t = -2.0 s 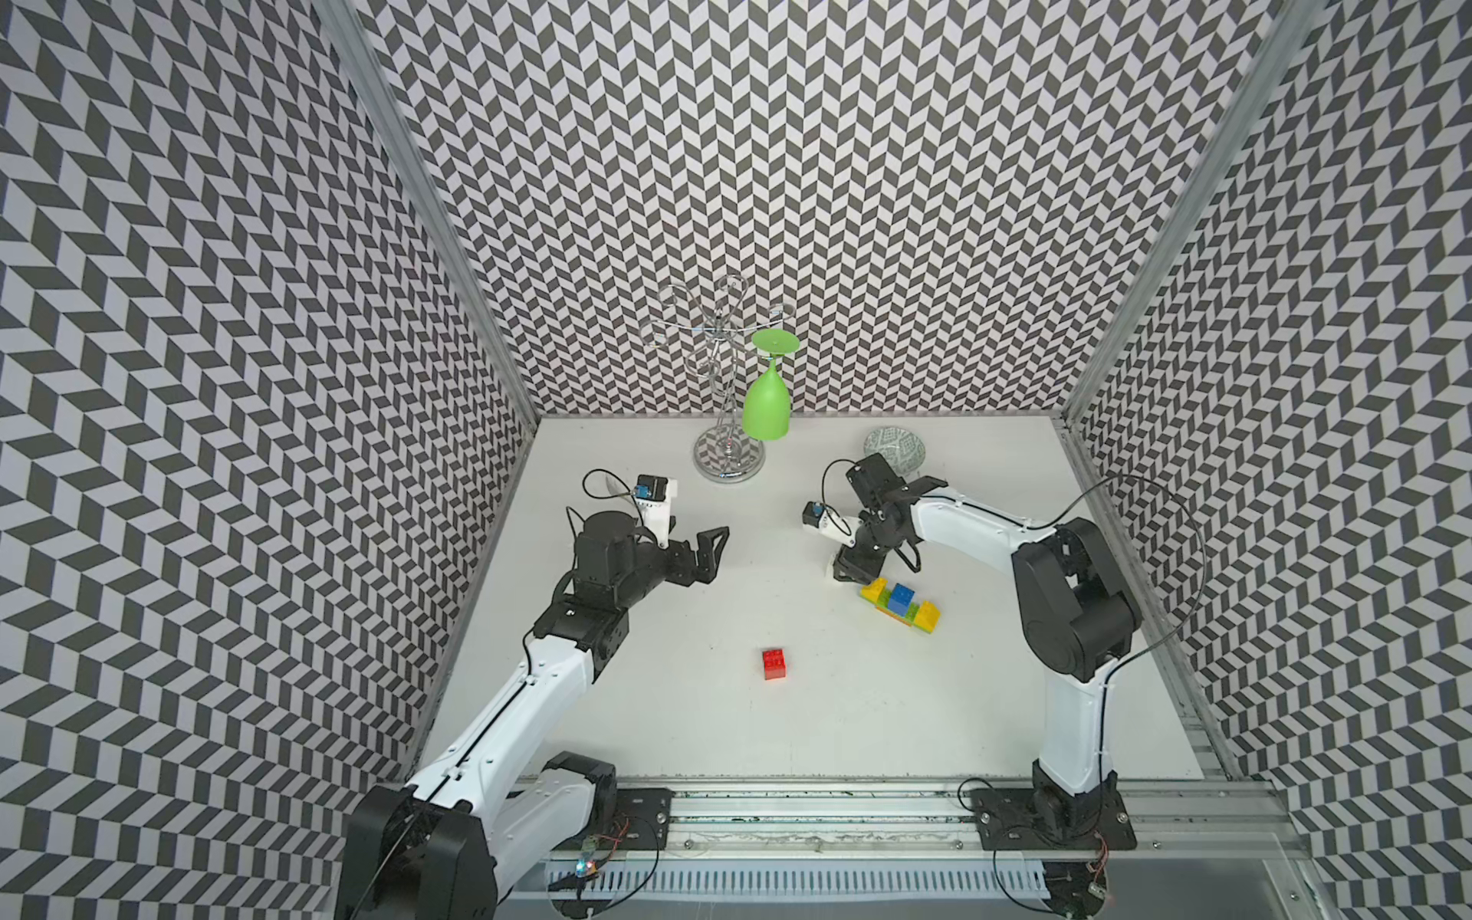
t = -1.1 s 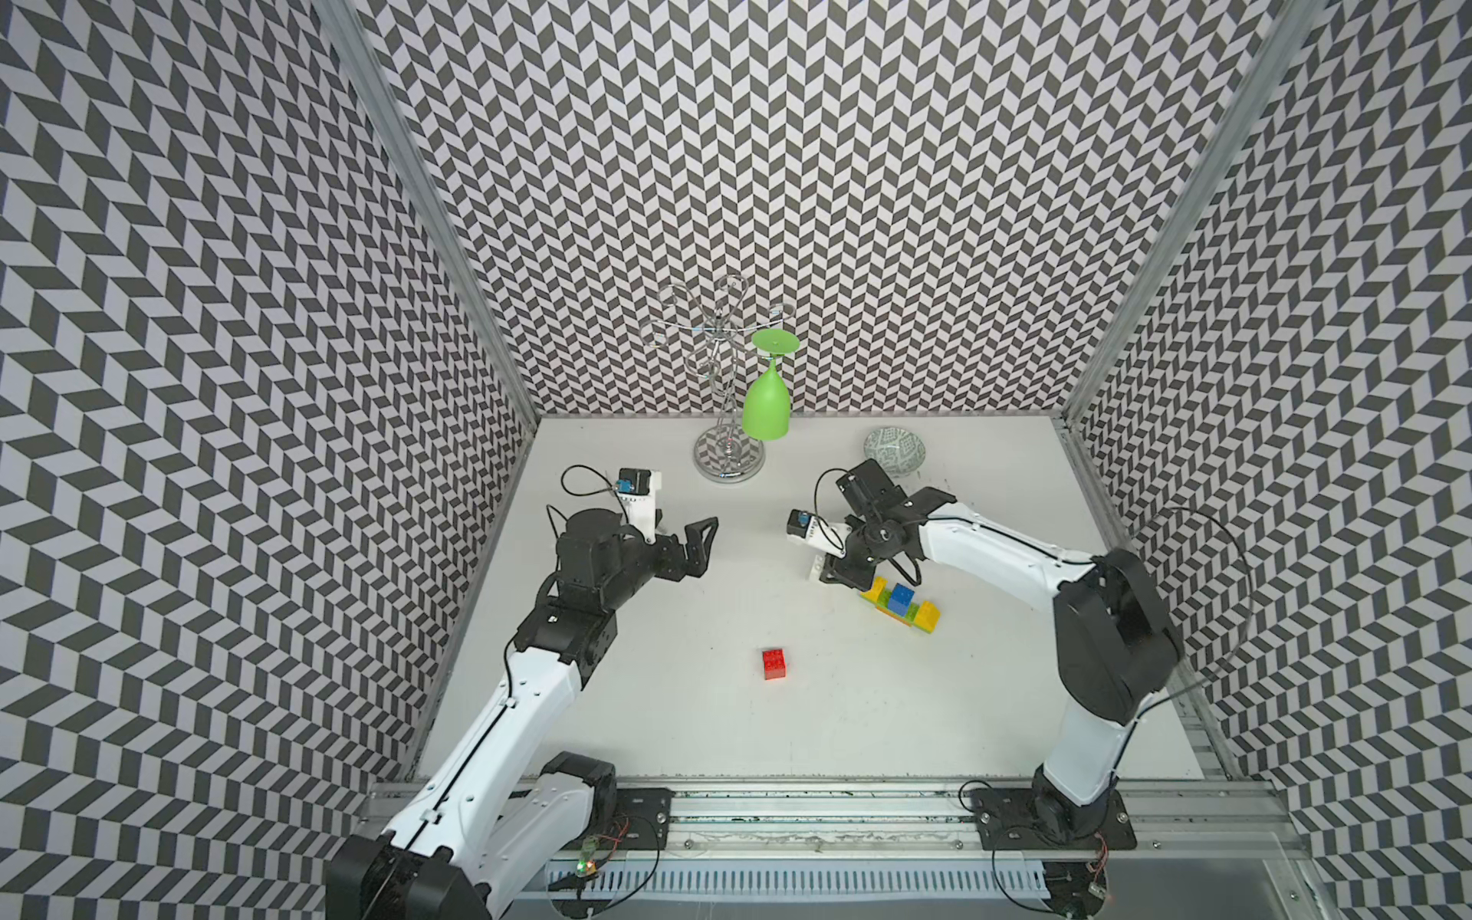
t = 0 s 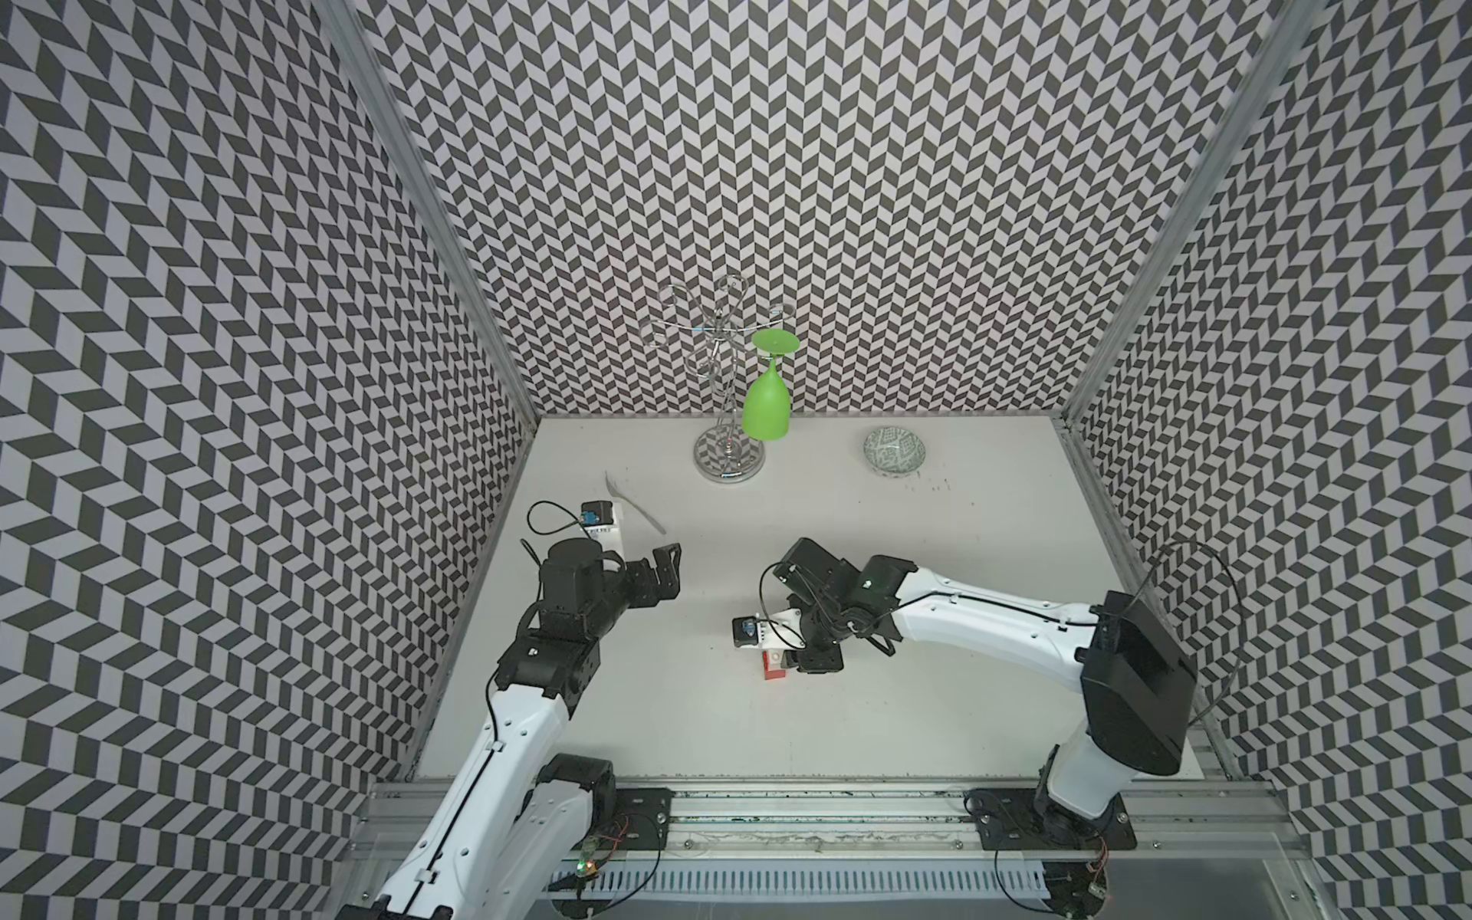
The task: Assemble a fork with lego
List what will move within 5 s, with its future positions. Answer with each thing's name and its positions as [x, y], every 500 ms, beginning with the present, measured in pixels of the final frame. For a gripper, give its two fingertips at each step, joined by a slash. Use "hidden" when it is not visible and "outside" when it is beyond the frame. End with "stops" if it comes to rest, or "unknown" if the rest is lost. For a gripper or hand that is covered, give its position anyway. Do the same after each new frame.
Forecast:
red lego brick: [773, 662] [773, 662] [770, 661] [775, 652] [796, 637] [810, 629] stops
white lego brick: [777, 658] [773, 658] [770, 655] [775, 645] [798, 630] [811, 621] stops
robot's left gripper: [621, 554]/[677, 548] [620, 555]/[677, 549] [621, 555]/[677, 549] [622, 555]/[678, 549] [641, 552]/[694, 553] [648, 553]/[700, 555] [690, 529]/[735, 550] [763, 580]/[793, 634] stops
robot's right gripper: [784, 664]/[781, 644] [778, 663]/[775, 644] [776, 662]/[774, 643] [776, 655]/[774, 636] [816, 627]/[817, 609] [813, 629]/[817, 595] [846, 567]/[866, 523] [884, 597]/[910, 554] [888, 613]/[910, 578] [888, 611]/[905, 585] [888, 618]/[902, 596]

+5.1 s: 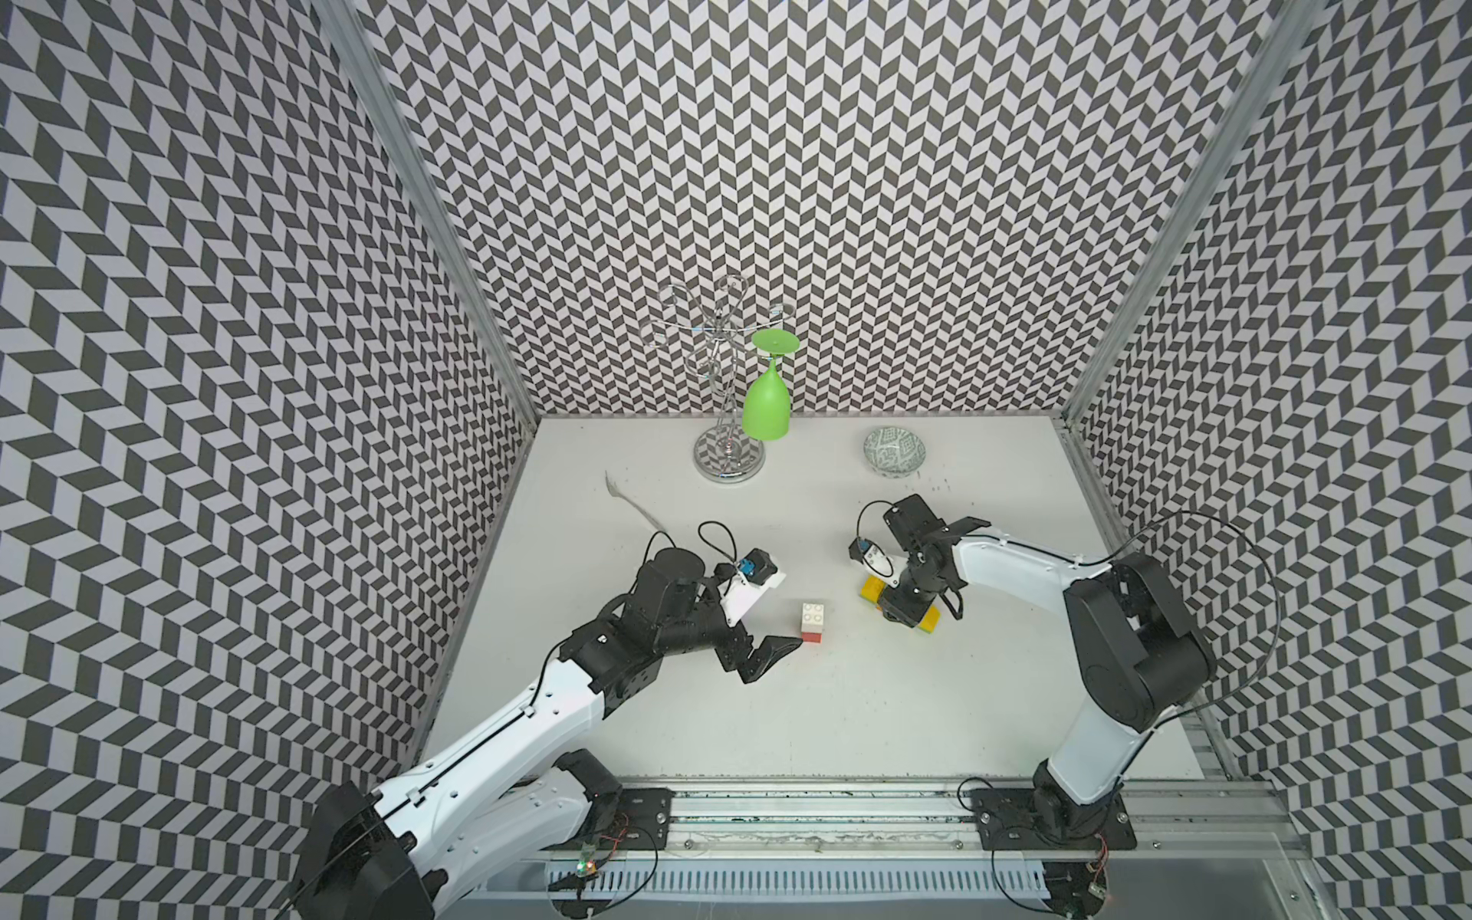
yellow, green and blue lego fork head: [899, 605] [899, 605] [899, 605] [899, 604] [895, 599] [858, 580] [832, 588] [821, 598] stops
robot's left gripper: [768, 588]/[800, 642] [768, 588]/[800, 642] [768, 588]/[800, 642] [768, 588]/[800, 642] [764, 583]/[798, 638] [704, 539]/[752, 574] [665, 541]/[719, 555] [657, 553]/[712, 563] stops
robot's right gripper: [887, 617]/[901, 595] [887, 612]/[899, 594] [888, 611]/[899, 592] [888, 613]/[899, 596] [887, 612]/[895, 598] [850, 578]/[856, 560] [824, 597]/[826, 578] [812, 610]/[813, 590] stops

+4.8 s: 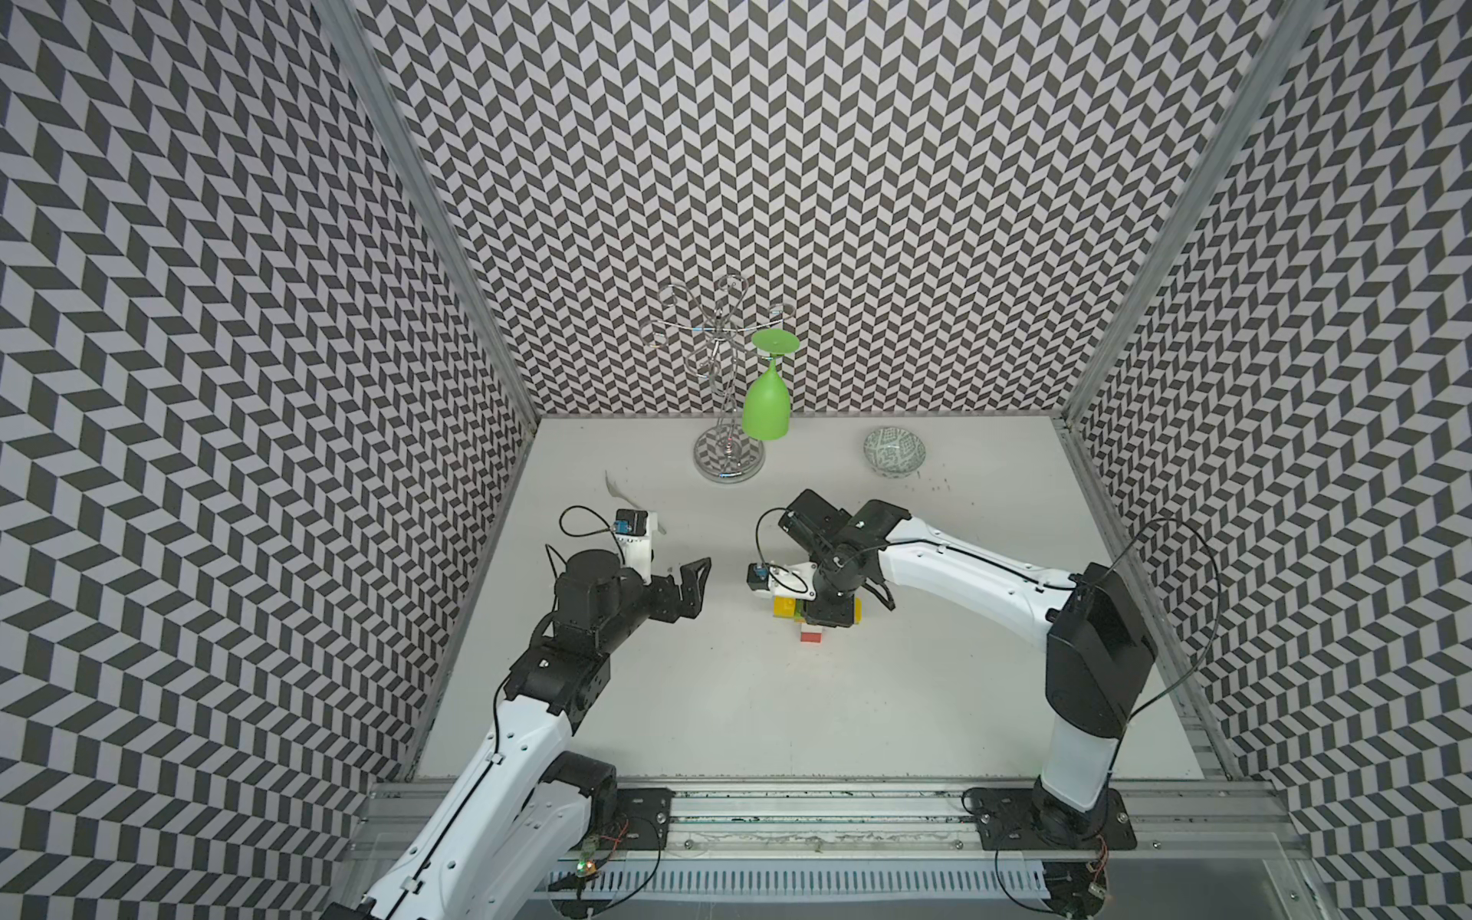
red lego brick: [812, 628] [811, 628] [809, 627] [807, 626] [804, 622] [799, 606] [793, 607] [782, 636] [777, 640] [774, 648] [773, 653]
white lego brick: [812, 619] [811, 619] [809, 618] [807, 616] [805, 613] [806, 597] [809, 598] [803, 626] [799, 631] [796, 639] [796, 644]
yellow, green and blue lego fork head: [817, 607] [816, 607] [813, 606] [810, 603] [809, 599] [819, 582] [838, 584] [837, 616] [832, 624] stops
robot's left gripper: [652, 553]/[708, 562] [652, 554]/[708, 562] [652, 553]/[708, 562] [653, 553]/[708, 561] [653, 553]/[708, 562] [671, 530]/[723, 550] [716, 547]/[756, 587] [746, 572]/[780, 618] [748, 580]/[783, 626] stops
robot's right gripper: [811, 621]/[811, 602] [809, 620]/[810, 601] [809, 618]/[810, 599] [807, 614]/[808, 596] [807, 613]/[808, 594] [804, 572]/[810, 554] [823, 591]/[830, 580] [820, 615]/[826, 611] [815, 622]/[820, 623] [813, 631]/[818, 634] [810, 633]/[816, 638]

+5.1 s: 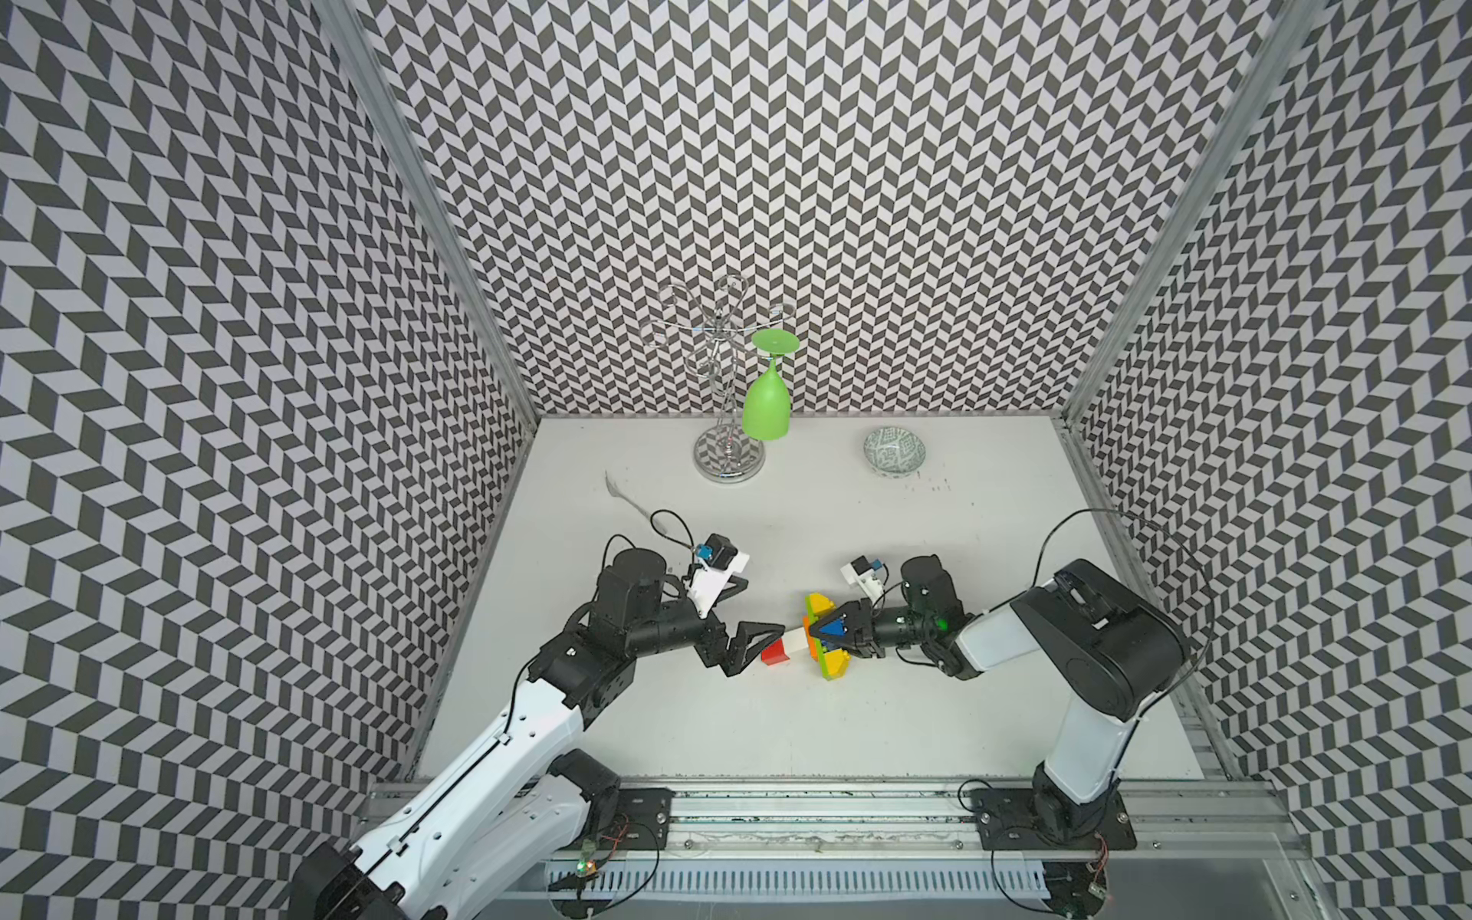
robot's left gripper: [747, 585]/[782, 630] [747, 584]/[782, 629] [745, 583]/[782, 627] [741, 579]/[779, 623] [713, 557]/[761, 589] [593, 503]/[656, 500] [545, 535]/[603, 513] [551, 535]/[610, 521] [568, 533]/[628, 523] [576, 544]/[636, 534] [579, 530]/[637, 522]
robot's right gripper: [810, 631]/[816, 638] [808, 626]/[824, 640] [808, 617]/[832, 631] [819, 611]/[847, 623] [841, 607]/[879, 618] [887, 470]/[942, 466] [971, 500]/[1031, 502] [972, 500]/[1031, 500] [960, 538]/[1016, 535] [965, 520]/[1022, 518] [965, 520]/[1022, 518]

